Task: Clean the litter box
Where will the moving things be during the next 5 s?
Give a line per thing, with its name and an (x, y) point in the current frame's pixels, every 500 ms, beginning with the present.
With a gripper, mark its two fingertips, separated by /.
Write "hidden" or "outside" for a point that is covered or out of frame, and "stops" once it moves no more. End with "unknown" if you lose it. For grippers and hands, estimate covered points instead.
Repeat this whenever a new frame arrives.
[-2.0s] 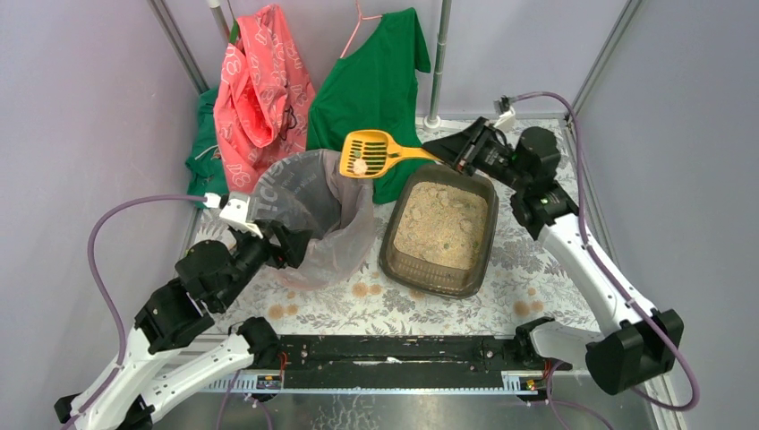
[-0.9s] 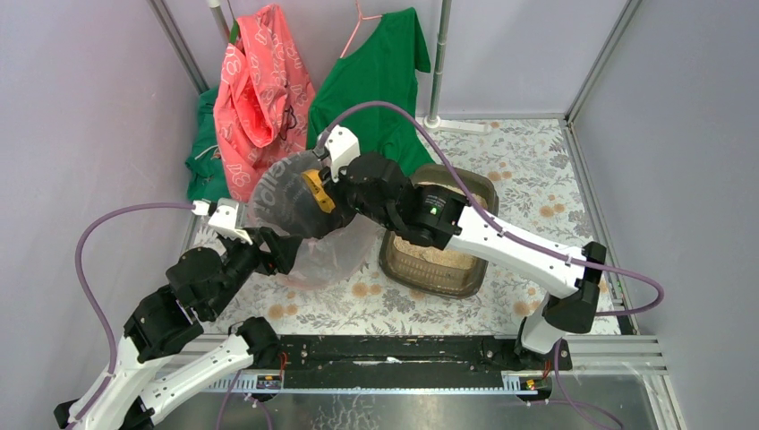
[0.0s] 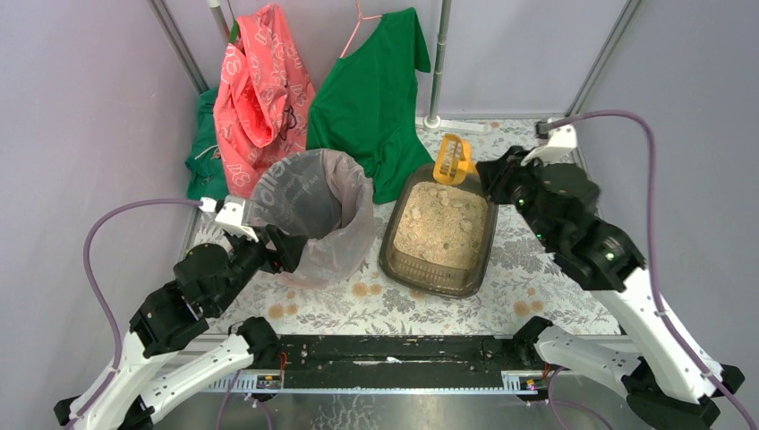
yellow slotted litter scoop: (458, 163) (459, 216) (447, 208) (441, 214) (437, 216) (434, 215) (440, 222) (448, 227) (452, 225) (454, 216) (452, 218)
irregular beige litter clump: (416, 214) (416, 214) (416, 214) (416, 214) (416, 214) (416, 214) (418, 215) (422, 220) (429, 217) (445, 206) (443, 208)
robot's left gripper: (278, 228)/(306, 233) (284, 228)/(312, 235) (284, 229)/(312, 235) (287, 229)/(314, 236) (287, 230)/(313, 236) (287, 230)/(314, 236) (288, 230)/(314, 236) (290, 230)/(316, 236) (296, 230)/(321, 236) stops
robot's right gripper: (477, 163)/(484, 164) (471, 208)/(476, 209) (464, 199)/(469, 201) (458, 205)/(463, 206) (462, 213)/(466, 215) (459, 212)/(462, 215) (470, 221)/(473, 223) (478, 226)/(480, 229) (486, 228)/(487, 231) (493, 223)/(492, 226) (496, 221)/(496, 223)

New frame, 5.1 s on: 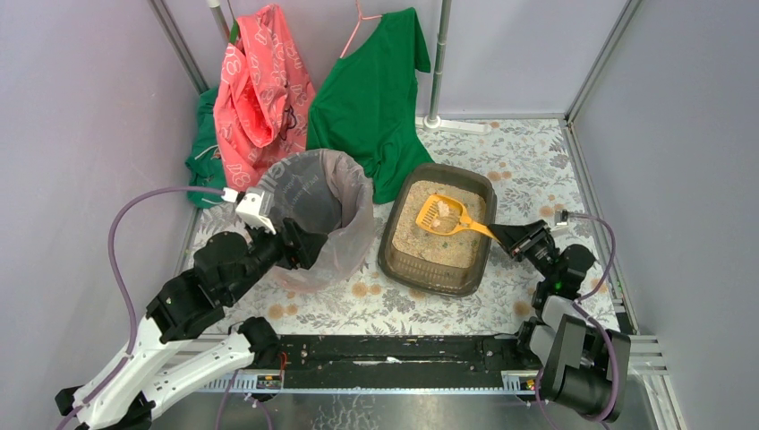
yellow slotted litter scoop: (452, 219) (456, 220) (457, 216) (464, 190) (447, 160) (389, 160) (335, 173) (313, 193) (321, 203) (369, 168) (449, 159)
irregular beige litter clump: (442, 209) (445, 212) (444, 209) (450, 180) (430, 154) (369, 164) (317, 185) (296, 195) hidden hidden hidden
robot's left gripper: (301, 228)/(326, 233) (299, 227)/(323, 233) (296, 228)/(320, 233) (288, 232)/(312, 237) (293, 232)/(317, 237) (292, 234)/(314, 238) (285, 239)/(307, 243) (285, 239)/(307, 243) (288, 238)/(309, 241) stops
robot's right gripper: (491, 225)/(491, 227) (495, 225)/(495, 228) (495, 224)/(495, 227) (506, 203)/(506, 206) (503, 168)/(503, 170) (436, 158)/(437, 159) (365, 173)/(369, 173) (326, 183)/(330, 179) (326, 203)/(331, 197) (375, 162)/(381, 157) (476, 162)/(483, 162)

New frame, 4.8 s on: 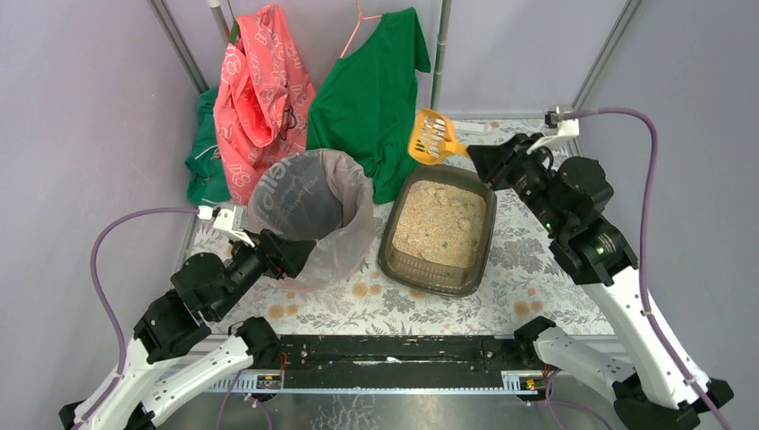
yellow slotted litter scoop: (441, 141) (464, 196) (461, 217) (452, 206) (444, 205) (437, 207) (441, 208) (445, 210) (443, 205) (455, 205) (468, 210)
oblong beige litter clump: hidden hidden hidden hidden hidden (429, 190) (433, 193) (434, 198) (431, 193) (443, 191) (454, 196)
robot's right gripper: (467, 147)/(474, 146) (478, 189)/(485, 191) (475, 209)/(481, 211) (465, 200)/(470, 202) (449, 205)/(454, 207) (443, 225)/(448, 227) (447, 230)/(452, 231) (454, 231)/(457, 233) (455, 229)/(457, 231) (466, 235)/(468, 236) (480, 233)/(481, 236)

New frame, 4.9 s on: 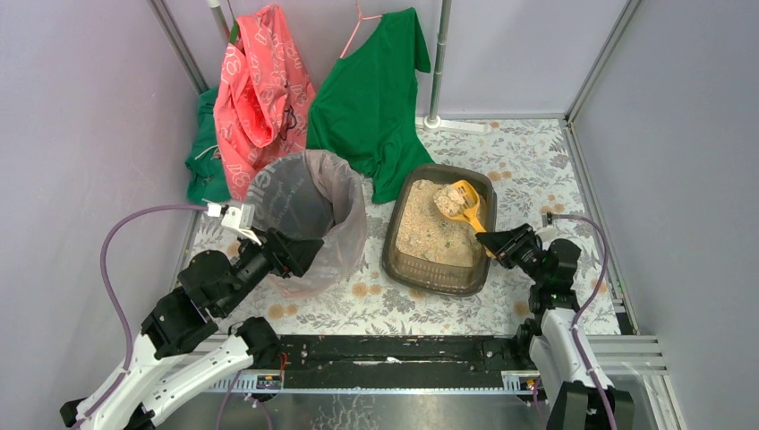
oblong beige litter clump: (452, 197) (461, 195) (457, 198) (458, 199) (462, 200) (453, 204) (451, 209) (445, 214) stops
robot's left gripper: (302, 234)/(323, 239) (303, 233)/(324, 238) (308, 234)/(328, 239) (312, 233)/(332, 239) stops
robot's right gripper: (477, 234)/(479, 236) (495, 229)/(495, 231) (488, 239)/(488, 241) (490, 240)/(490, 242) (493, 239)/(492, 242) (484, 242)/(484, 245) stops

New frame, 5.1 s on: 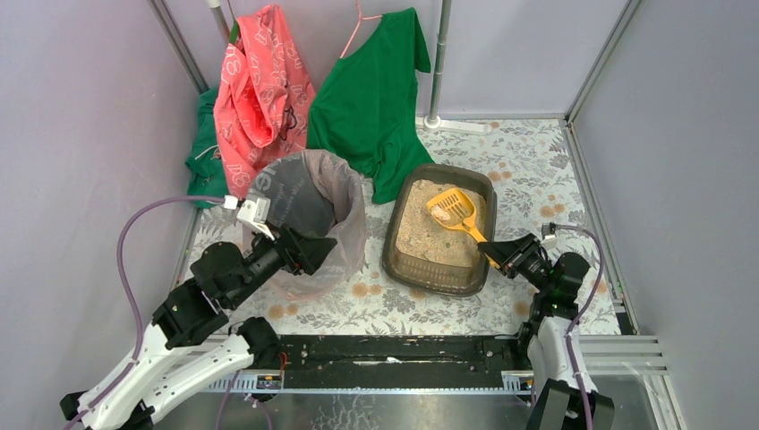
yellow slotted litter scoop: (460, 219) (464, 207) (440, 181) (408, 159) (346, 171) (318, 187) (325, 201) (316, 180) (331, 177) (424, 137) (459, 212)
oblong beige litter clump: (440, 213) (442, 201) (418, 178) (385, 160) (324, 177) (299, 194) (315, 207) hidden hidden (320, 232) (320, 232)
robot's left gripper: (316, 233)/(335, 238) (300, 236)/(320, 240) (297, 236)/(317, 239) (291, 239)/(311, 241) (278, 246)/(298, 248) (276, 247)/(297, 249) (276, 247)/(297, 249) (277, 247)/(298, 249) stops
robot's right gripper: (479, 243)/(479, 246) (483, 234)/(483, 237) (494, 199)/(494, 201) (454, 180)/(454, 183) (370, 196)/(373, 197) (351, 204)/(355, 202) (346, 219)/(352, 215) (341, 215)/(347, 209) (335, 215)/(341, 209) (450, 173)/(457, 172) (467, 236)/(474, 237)

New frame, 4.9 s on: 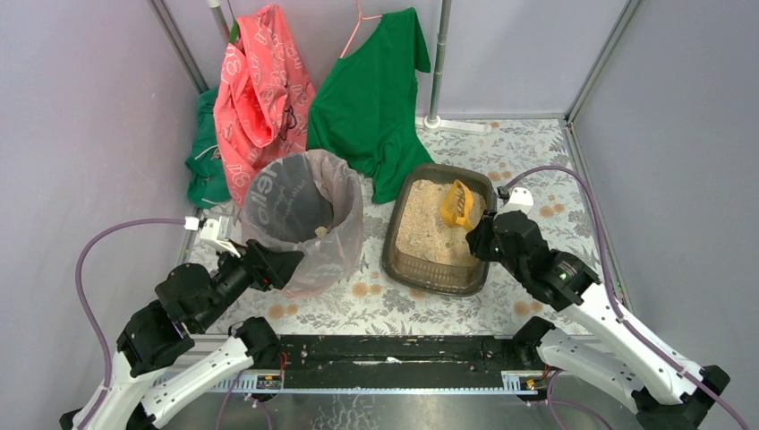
yellow slotted litter scoop: (461, 210) (441, 226) (449, 221) (446, 215) (437, 207) (435, 206) (442, 202) (458, 211) (464, 208) stops
small beige litter clump: hidden hidden hidden hidden (432, 191) (433, 192) (440, 190) (457, 199) (462, 194) stops
robot's left gripper: (281, 248)/(302, 251) (287, 251)/(307, 254) (290, 247)/(311, 250) (290, 246)/(311, 249) (293, 245)/(315, 248) (293, 245)/(315, 248) (294, 246)/(316, 249) (295, 246)/(316, 249) (300, 244)/(320, 247) (309, 242)/(329, 245) (304, 240)/(324, 243)
robot's right gripper: (468, 235)/(474, 235) (450, 243)/(456, 244) (463, 233)/(468, 235) (456, 231)/(459, 234) (445, 222)/(448, 225) (447, 223)/(450, 225) (452, 227)/(455, 229) (471, 237)/(473, 240) (477, 244)/(477, 246) (481, 242)/(481, 244) (483, 241)/(483, 243)

